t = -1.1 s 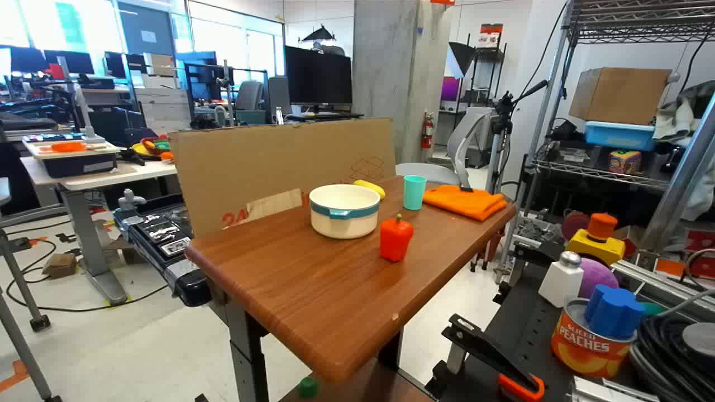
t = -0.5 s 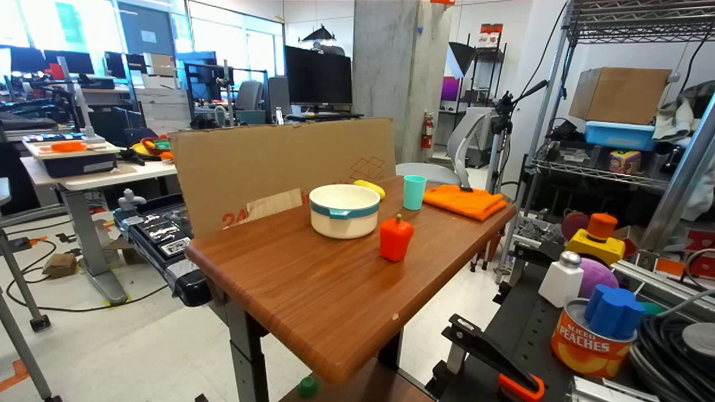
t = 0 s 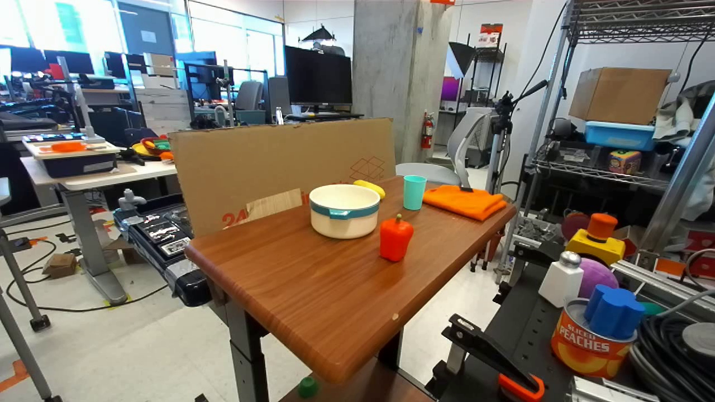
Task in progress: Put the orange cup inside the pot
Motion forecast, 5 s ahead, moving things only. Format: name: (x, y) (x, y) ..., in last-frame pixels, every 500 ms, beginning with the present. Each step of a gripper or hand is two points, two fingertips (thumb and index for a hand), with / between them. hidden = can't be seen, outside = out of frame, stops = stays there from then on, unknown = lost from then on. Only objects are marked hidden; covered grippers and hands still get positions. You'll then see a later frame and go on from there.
orange toy bell pepper: (395, 239) (395, 239) (395, 239) (395, 239) (395, 239) (395, 239) (395, 239) (395, 239) (387, 216) (373, 172) (362, 155)
gripper: outside outside (456, 46)/(418, 39) (421, 103)/(386, 113) (403, 147)/(369, 161) (401, 189)/(368, 206) (418, 208)/(387, 229) (419, 224)/(391, 248) (402, 234)/(387, 247) (391, 184)/(374, 195) (373, 113)/(351, 115)

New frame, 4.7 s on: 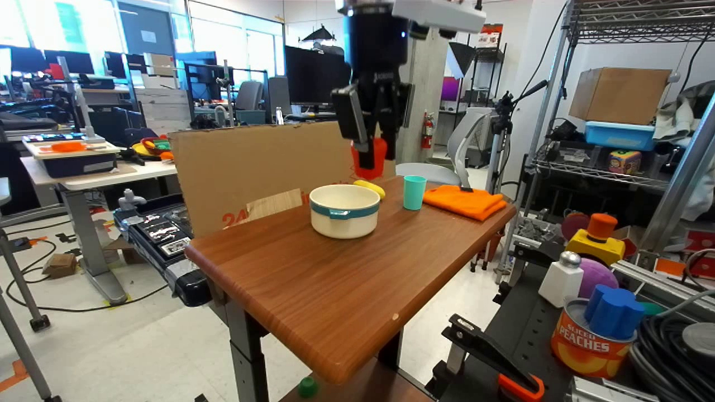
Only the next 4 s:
orange toy bell pepper: (369, 157) (359, 154) (350, 150) (346, 162) (345, 187) (344, 201) stops
human hand: outside outside outside (709, 208)/(708, 227) (709, 223)/(712, 241) (709, 232)/(712, 249) outside outside outside
gripper: (386, 157)/(367, 165) (368, 104)/(346, 105) (362, 132)/(341, 134) (359, 164)/(339, 169) (361, 189)/(341, 196) (357, 204)/(338, 213) (364, 198)/(329, 214) (364, 176)/(326, 192) (379, 148)/(339, 160)

